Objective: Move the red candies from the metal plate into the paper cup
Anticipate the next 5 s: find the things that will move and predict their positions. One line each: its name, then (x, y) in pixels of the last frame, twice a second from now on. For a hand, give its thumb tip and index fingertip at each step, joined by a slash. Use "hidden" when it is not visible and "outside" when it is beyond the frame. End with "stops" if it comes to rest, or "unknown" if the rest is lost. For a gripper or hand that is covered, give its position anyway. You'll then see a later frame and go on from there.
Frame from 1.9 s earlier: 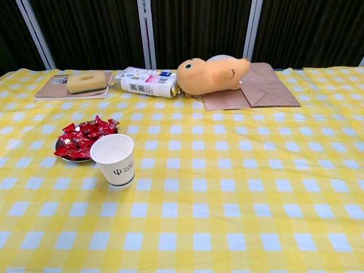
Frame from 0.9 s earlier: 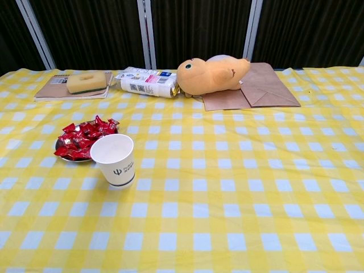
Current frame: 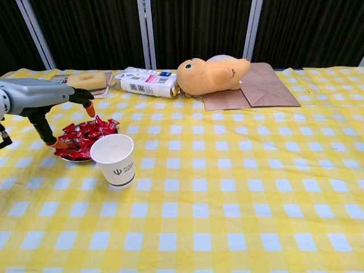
red wrapped candy: (110, 126) (110, 126) (110, 126) (110, 126) (111, 125) (109, 114) (122, 105) (112, 128) hidden hidden hidden
five-fingered robot hand: (68, 146)/(93, 117) (93, 125)/(106, 105) (112, 125)/(123, 110) (114, 131)/(120, 120) (114, 133)/(118, 127) (111, 122)/(114, 118) (126, 113)/(130, 109) (115, 136)/(120, 133) (112, 151)/(129, 136) (84, 123)/(100, 101) (66, 126)/(78, 106)

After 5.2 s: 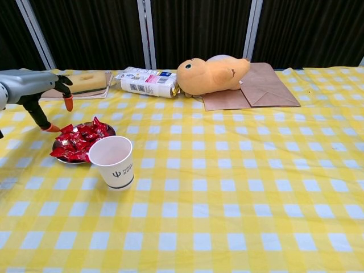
red wrapped candy: (85, 130) (85, 130) (85, 130) (83, 130) (83, 122) (97, 105) (110, 117) (109, 137) hidden hidden hidden
five-fingered robot hand: (60, 130)/(70, 111) (82, 133)/(89, 122) (85, 135)/(89, 127) (83, 132)/(82, 128) (83, 124)/(82, 120) (98, 106)/(96, 102) (109, 117)/(108, 113) (107, 137)/(108, 131) (105, 136)/(110, 122) (67, 129)/(77, 109) (71, 137)/(80, 118)

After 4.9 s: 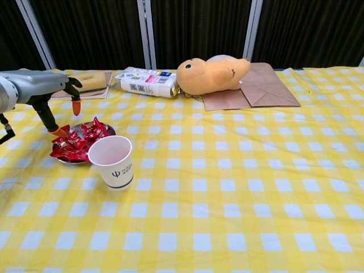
red wrapped candy: (91, 137) (91, 137) (92, 137) (88, 133) (97, 107) (110, 98) (114, 122) (119, 139) hidden hidden hidden
red wrapped candy: (80, 144) (80, 144) (80, 145) (77, 142) (85, 118) (96, 111) (101, 134) (107, 148) (114, 160) stops
five-fingered robot hand: (67, 135)/(77, 115) (88, 142)/(94, 127) (91, 142)/(96, 132) (89, 138)/(90, 132) (98, 112)/(98, 106) (110, 104)/(110, 96) (114, 127)/(114, 119) (119, 144)/(119, 137) (121, 149)/(126, 136) (97, 130)/(104, 110) (75, 137)/(83, 118)

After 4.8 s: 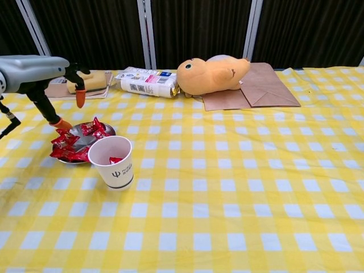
five-fingered robot hand: (73, 127)/(80, 108) (79, 150)/(86, 134) (86, 156)/(93, 138) (93, 158)/(104, 142) (92, 154)/(101, 144) (89, 150)/(94, 145) (81, 151)/(89, 139) (77, 149)/(85, 135) (84, 149)/(87, 139) (83, 146)/(88, 136) (82, 149)/(88, 137)

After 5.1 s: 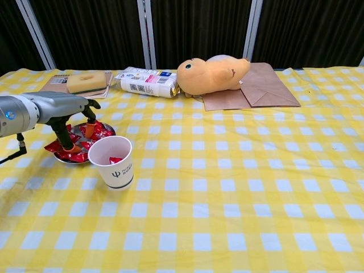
red wrapped candy: (90, 146) (92, 145) (91, 139) (92, 124) (103, 126) (118, 153) (121, 159) stops
five-fingered robot hand: (82, 150)/(88, 138) (90, 148)/(93, 142) (87, 142)/(90, 136) (87, 126)/(91, 121) (96, 128)/(100, 123) (107, 154)/(113, 141) (96, 132)/(103, 115) (69, 129)/(78, 110) (81, 137)/(89, 119) (93, 143)/(101, 127) (95, 144)/(103, 131)

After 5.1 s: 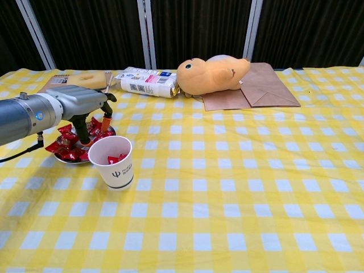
red wrapped candy: (102, 135) (102, 138) (102, 132) (112, 115) (115, 140) (109, 160) stops
five-fingered robot hand: (95, 144)/(104, 131) (98, 144)/(107, 137) (99, 135)/(101, 130) (109, 119)/(111, 112) (113, 142)/(116, 136) (107, 148)/(119, 131) (77, 130)/(88, 112) (74, 148)/(84, 133) (89, 158)/(99, 143) (91, 153)/(98, 142) (91, 149)/(94, 143)

